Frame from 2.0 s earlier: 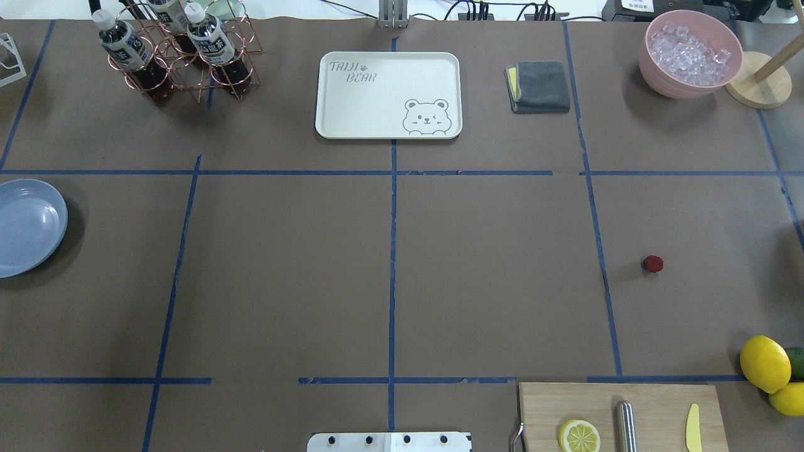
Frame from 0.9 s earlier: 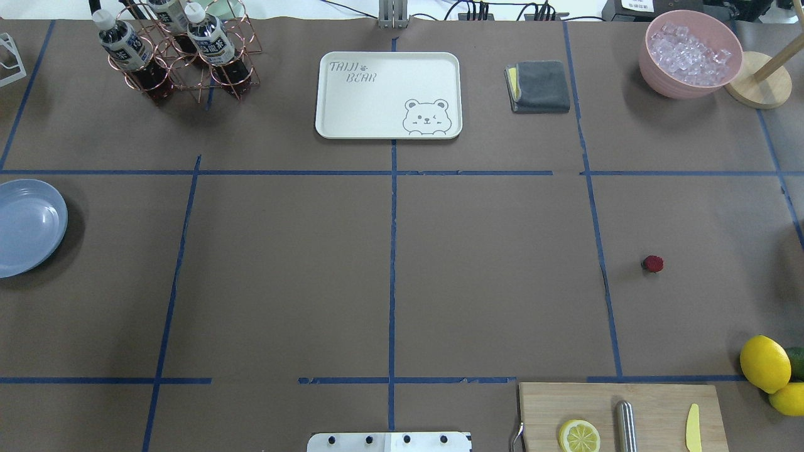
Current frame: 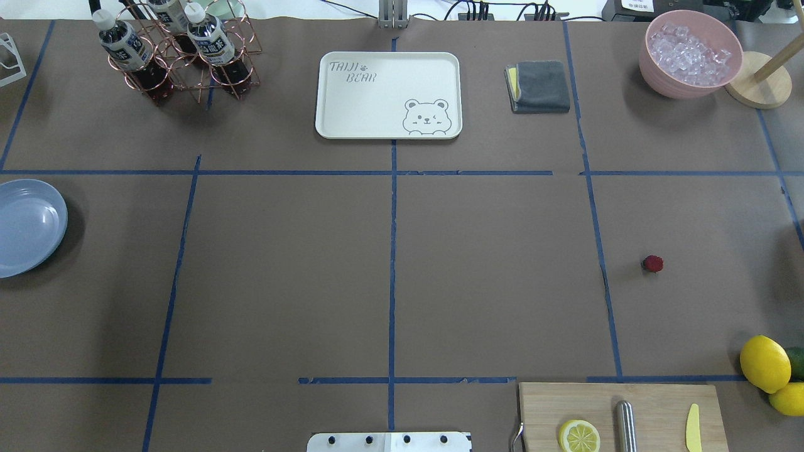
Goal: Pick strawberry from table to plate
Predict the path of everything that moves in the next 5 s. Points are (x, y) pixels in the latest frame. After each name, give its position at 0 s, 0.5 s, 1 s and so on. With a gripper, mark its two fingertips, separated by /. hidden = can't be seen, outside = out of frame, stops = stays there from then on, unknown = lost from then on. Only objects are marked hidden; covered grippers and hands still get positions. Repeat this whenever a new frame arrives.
blue plate: (13, 229) (13, 229) (13, 229) (13, 229) (13, 229) (18, 232) (49, 212) (159, 186) (327, 209) (375, 248) (392, 262)
robot's left gripper: outside outside outside outside outside outside (4, 230)/(6, 231) (93, 194)/(95, 194) (279, 227)/(281, 227) (341, 269)/(343, 269) (339, 272)/(349, 271)

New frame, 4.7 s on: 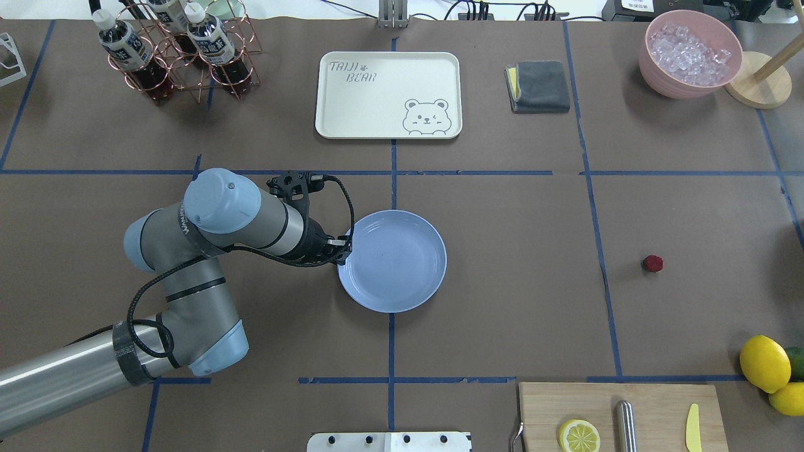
red strawberry: (653, 264) (653, 264) (653, 264) (653, 264) (653, 264) (653, 264) (653, 264) (653, 264) (653, 264) (645, 261) (572, 246)
robot's left gripper: (343, 271)/(345, 271) (334, 270)/(352, 269) (236, 197)/(278, 202) outside/(35, 105) outside outside stops
robot's right gripper: outside outside outside outside (764, 162)/outside (690, 183)/(739, 175) (644, 231)/(691, 225) (634, 254)/(677, 248) (634, 261)/(675, 254) (640, 258)/(654, 256) (568, 236)/(583, 236)

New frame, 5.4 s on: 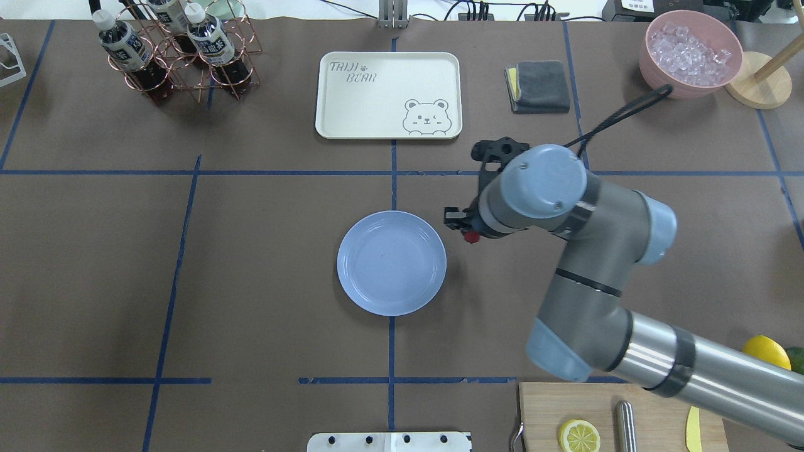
red strawberry: (471, 234) hidden hidden hidden hidden hidden (393, 264) stops
robot's right gripper: (469, 228)/(485, 229) (391, 236)/(407, 238) (384, 254)/(400, 256) (387, 259)/(403, 261) (378, 257)/(406, 260) (391, 219)/(440, 221) (561, 143)/(609, 132) (786, 144)/outside outside outside outside

